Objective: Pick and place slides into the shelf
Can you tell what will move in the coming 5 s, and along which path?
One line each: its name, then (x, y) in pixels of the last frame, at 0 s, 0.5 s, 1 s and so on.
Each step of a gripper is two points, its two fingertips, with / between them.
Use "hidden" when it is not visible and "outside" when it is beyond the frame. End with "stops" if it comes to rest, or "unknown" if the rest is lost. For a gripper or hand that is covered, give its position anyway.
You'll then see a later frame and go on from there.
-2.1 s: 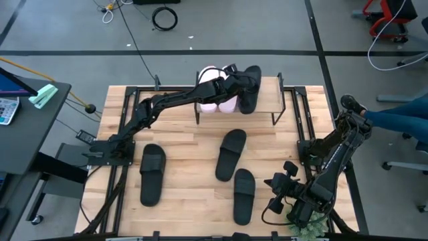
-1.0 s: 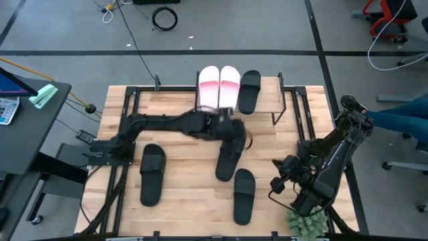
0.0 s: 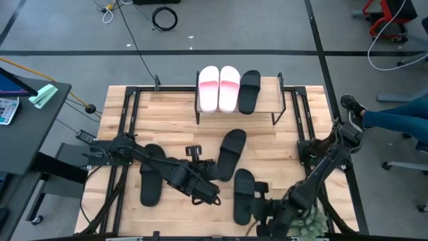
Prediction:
black slide sandal: (244, 196) (244, 196) (245, 195) (247, 193) (254, 164) (266, 125) (277, 96) (276, 91) (275, 88) (270, 91) (266, 89)
robot's left gripper: (205, 166)/(205, 167) (207, 160)/(207, 160) (208, 155)/(208, 155) (209, 149)/(209, 151) (207, 150)/(207, 151) (207, 150)/(207, 150) (208, 144)/(208, 144) stops
robot's right gripper: (244, 210)/(244, 209) (247, 198)/(247, 192) (245, 192)/(246, 184) (247, 178)/(247, 176) (253, 157)/(254, 157) (280, 95)/(280, 94) (275, 83)/(275, 83) (269, 76)/(269, 76) (278, 78)/(278, 77) (271, 80)/(272, 79) (264, 79)/(264, 78)

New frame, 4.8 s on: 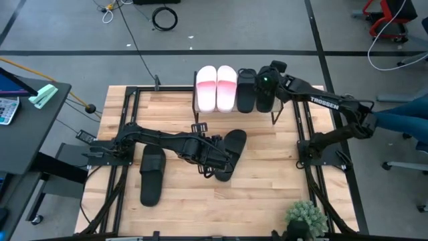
black slide sandal: (266, 90) (266, 89) (264, 90) (261, 92) (266, 98) (267, 101) (264, 98) (264, 95) (265, 96) stops
robot's right gripper: (264, 79)/(265, 79) (262, 82)/(263, 79) (259, 85)/(260, 80) (260, 89)/(261, 84) (264, 94)/(266, 89) (267, 92)/(269, 87) (263, 88)/(265, 82) (265, 86)/(267, 80) (266, 94)/(268, 89) (269, 91)/(271, 86) (270, 105)/(272, 100)

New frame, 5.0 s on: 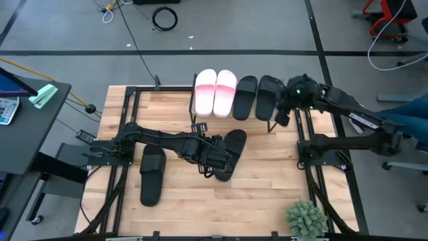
robot's left gripper: (208, 144)/(208, 144) (207, 154)/(207, 154) (193, 192)/(193, 192) (184, 201)/(184, 201) (158, 160)/(158, 160) (162, 168)/(164, 172) (205, 152)/(206, 159) (221, 144)/(222, 150) stops
robot's right gripper: (270, 105)/(272, 100) (257, 144)/(257, 143) (241, 175)/(241, 174) (232, 180)/(232, 180) (235, 178)/(235, 177) (234, 177)/(234, 176) (235, 173)/(236, 168) (253, 171)/(254, 166) stops

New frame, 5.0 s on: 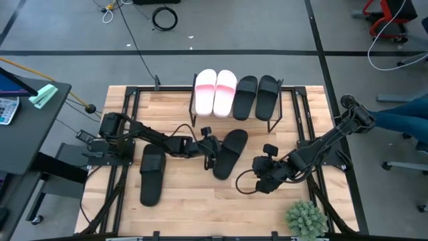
black slide sandal: (230, 154) (230, 152) (228, 150) (223, 157) (217, 147) (213, 135) (210, 131) (211, 132) (211, 133) (211, 133) (211, 126)
robot's left gripper: (223, 142)/(224, 149) (224, 137)/(226, 141) (224, 139)/(224, 139) (216, 148)/(216, 148) (211, 135)/(211, 135) (200, 124)/(201, 124) (199, 121)/(202, 123) (203, 132)/(208, 135) (212, 154)/(212, 155) (217, 160)/(217, 160) (216, 147)/(216, 147)
robot's right gripper: (252, 170)/(253, 165) (252, 170)/(253, 165) (252, 170)/(253, 166) (254, 175)/(256, 170) (256, 181)/(257, 176) stops

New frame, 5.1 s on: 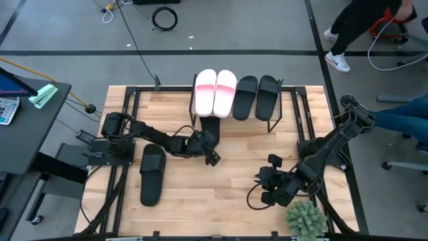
black slide sandal: (152, 175) (152, 175) (152, 175) (152, 175) (152, 175) (152, 174) (152, 174) (179, 164) (213, 151) (233, 143) (232, 143)
robot's left gripper: (216, 145)/(216, 145) (214, 140)/(214, 140) (212, 163)/(212, 163) (171, 187)/(171, 187) (156, 171)/(157, 179) (157, 165)/(159, 173) (152, 157)/(154, 161) (192, 166)/(192, 167) (228, 146)/(228, 147) (233, 128)/(234, 129) (234, 130)/(238, 138)

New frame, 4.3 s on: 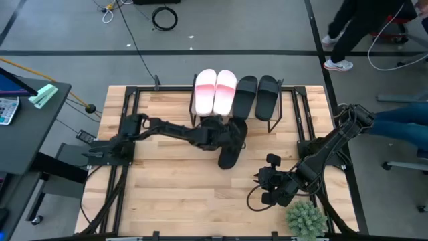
black slide sandal: (266, 98) (266, 98) (266, 98) (266, 98) (266, 98) (266, 98) (266, 98) (266, 98) (268, 100) (266, 106) (265, 107)
black slide sandal: (233, 143) (232, 143) (232, 143) (232, 143) (232, 143) (233, 142) (232, 134) (230, 124) (230, 120) stops
robot's left gripper: (233, 129)/(233, 130) (233, 127)/(236, 132) (236, 141)/(239, 149) (233, 176)/(234, 180) (229, 174)/(229, 175) (227, 173)/(227, 173) (230, 164)/(230, 164) (232, 148)/(232, 148) (230, 142)/(231, 143) (232, 150)/(232, 151) (233, 155)/(233, 155)
robot's right gripper: (254, 181)/(255, 176) (254, 181)/(255, 176) (253, 182)/(254, 177) (250, 177)/(251, 174) (246, 159)/(246, 159) (248, 146)/(248, 146) (244, 135)/(244, 135) (239, 129)/(239, 129) (240, 128)/(240, 128) (239, 136)/(239, 136) (242, 141)/(242, 141)

